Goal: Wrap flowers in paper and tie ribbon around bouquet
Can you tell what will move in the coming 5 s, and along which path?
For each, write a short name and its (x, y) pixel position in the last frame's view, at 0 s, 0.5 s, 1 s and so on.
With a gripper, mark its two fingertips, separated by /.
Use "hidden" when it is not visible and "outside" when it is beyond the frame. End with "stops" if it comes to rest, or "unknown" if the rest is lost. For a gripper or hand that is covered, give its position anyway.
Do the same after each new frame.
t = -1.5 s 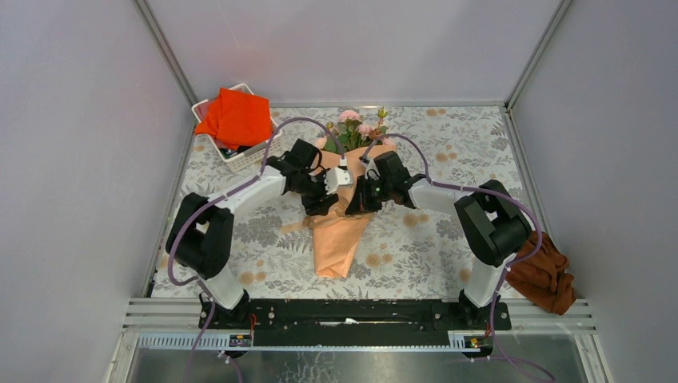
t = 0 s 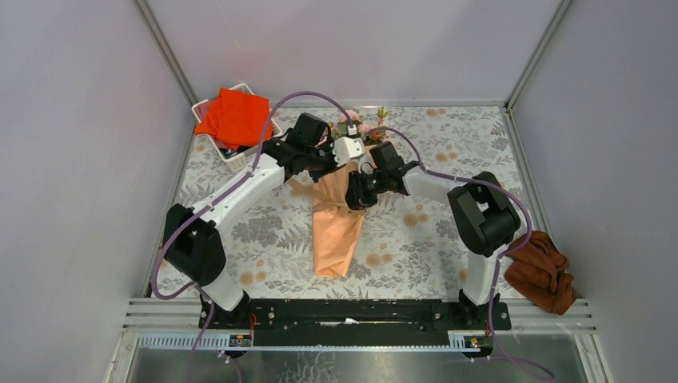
tan ribbon: (331, 202) (329, 201) (326, 200) (325, 200) (326, 199) (329, 198) (338, 203) (347, 206) stops
robot's left gripper: (331, 170)/(331, 170) (334, 175)/(334, 175) (338, 175)/(338, 175) (339, 176)/(339, 176) (340, 176)/(340, 176) (341, 177)/(341, 177) (333, 176)/(333, 176) (317, 181)/(317, 181) (321, 187)/(321, 187) stops
robot's right gripper: (341, 211)/(343, 211) (354, 197)/(362, 196) (356, 203)/(359, 202) (350, 214)/(355, 215) (353, 199)/(362, 200) (354, 194)/(359, 195) (356, 207)/(356, 207) (385, 223)/(385, 223) (386, 211)/(394, 210) (360, 220)/(366, 209) (365, 213)/(367, 210)

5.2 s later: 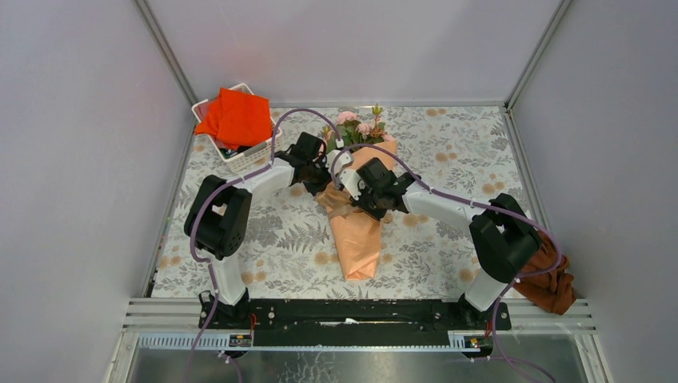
tan ribbon: (347, 205) (351, 205) (355, 205) (357, 210) (352, 206) (343, 201) (353, 182) (356, 177) (354, 187) (353, 197) (357, 198)
robot's left gripper: (324, 189)/(324, 189) (319, 189)/(319, 189) (308, 195)/(308, 195) (275, 203)/(275, 203) (261, 198)/(261, 198) (312, 186)/(318, 201) (358, 221)/(352, 245) (359, 240)/(356, 253) (310, 188)/(316, 213) (321, 198)/(326, 221) (312, 207)/(312, 207)
robot's right gripper: (369, 213)/(369, 213) (369, 213)/(369, 213) (397, 192)/(397, 192) (439, 216)/(439, 216) (447, 206)/(447, 206) (388, 167)/(388, 167) (374, 123)/(374, 123) (367, 110)/(367, 110) (381, 137)/(381, 137) (383, 138)/(383, 138) (441, 162)/(441, 162)

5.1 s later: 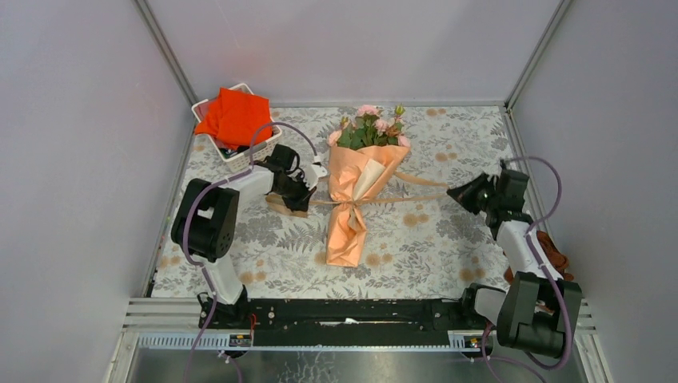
pink flower bouquet in peach paper: (360, 178) (356, 185) (352, 188) (352, 194) (352, 194) (352, 195) (352, 194) (354, 194) (354, 196) stops
tan ribbon: (359, 198) (359, 210) (358, 217) (335, 224) (335, 224) (336, 225) (337, 226) (341, 226) (357, 223) (358, 224) (346, 224)
robot's left gripper: (305, 209)/(305, 209) (303, 221)/(303, 221) (327, 216)/(327, 216) (330, 218)/(330, 218) (329, 214)/(331, 225) (296, 208)/(309, 228) (331, 210)/(341, 223) (343, 216)/(343, 216) (342, 220)/(342, 220) (342, 222)/(342, 222) (341, 226)/(341, 226)
robot's right gripper: (450, 190)/(450, 190) (448, 206)/(449, 206) (393, 188)/(408, 182) (336, 228)/(339, 215) (331, 210)/(331, 210) (335, 209)/(335, 209) (336, 210)/(336, 210) (334, 205)/(334, 205) (398, 175)/(414, 178) (410, 198)/(423, 202) (402, 171)/(402, 171)

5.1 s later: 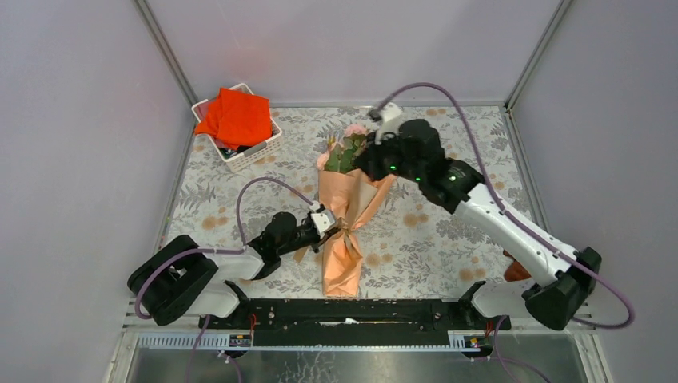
tan ribbon: (343, 224) (325, 223) (329, 230) (332, 235) (329, 238) (328, 238) (329, 240) (329, 243) stops
robot's left gripper: (341, 228)/(341, 228) (340, 231)/(340, 231) (339, 233)/(339, 233) (339, 233)/(339, 233) (338, 214)/(344, 237) (298, 203)/(297, 225) (303, 215)/(302, 218) (319, 241)/(319, 241) (364, 270)/(364, 270) (366, 249)/(364, 272) (315, 216)/(319, 229)
robot's right gripper: (355, 161)/(355, 161) (302, 195)/(305, 192) (346, 228)/(353, 210) (336, 237)/(339, 222) (341, 228)/(341, 228) (342, 226)/(342, 226) (342, 226)/(342, 226) (339, 220)/(339, 220) (338, 217)/(338, 217) (341, 218)/(341, 218) (332, 219)/(332, 219)

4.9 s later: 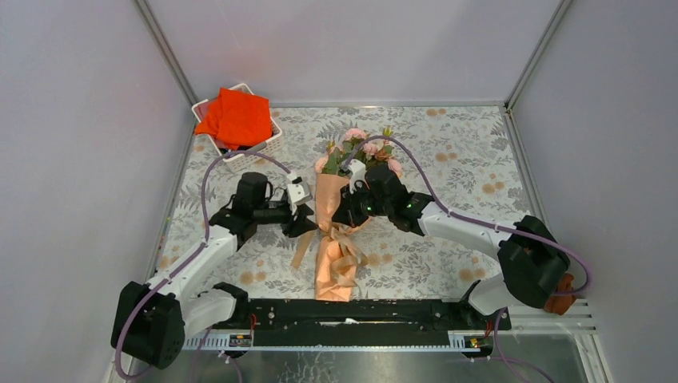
robot's left gripper: (316, 215)/(320, 227) (323, 217)/(328, 231) (326, 215)/(332, 228) (328, 218)/(332, 223) (329, 224)/(329, 224) (326, 222)/(326, 222) (325, 221)/(325, 221) (331, 223)/(331, 223) (334, 229)/(334, 229) (333, 230)/(333, 230) (324, 233)/(324, 233)
robot's right gripper: (333, 218)/(333, 218) (324, 220)/(324, 220) (323, 219)/(323, 219) (323, 218)/(323, 218) (323, 217)/(330, 216) (328, 228)/(333, 226) (330, 229)/(330, 229) (341, 221)/(341, 221) (348, 238)/(352, 236) (334, 210)/(334, 209) (328, 227)/(328, 227)

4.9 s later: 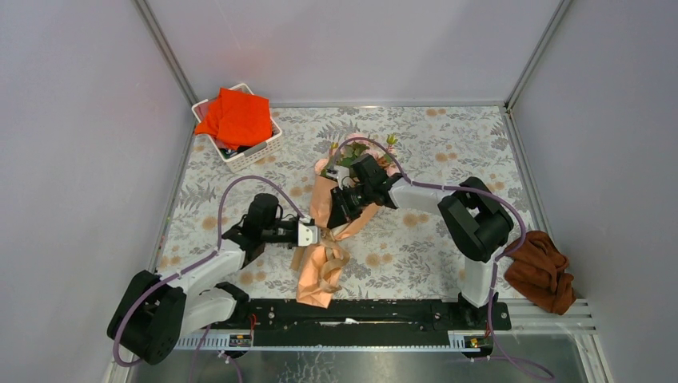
robot's left gripper: (325, 233)/(325, 233) (319, 235)/(319, 235) (318, 235)/(318, 235) (316, 238)/(316, 238) (316, 239)/(316, 239) (315, 242)/(315, 242) (316, 241)/(316, 241) (315, 240)/(315, 240) (314, 237)/(314, 238) (304, 229)/(303, 238) (302, 235)/(300, 246)
robot's right gripper: (328, 227)/(328, 227) (325, 234)/(326, 233) (320, 237)/(323, 234) (322, 237)/(322, 237) (329, 243)/(329, 243) (333, 222)/(334, 221) (323, 238)/(323, 238) (315, 240)/(315, 240) (315, 246)/(316, 245) stops

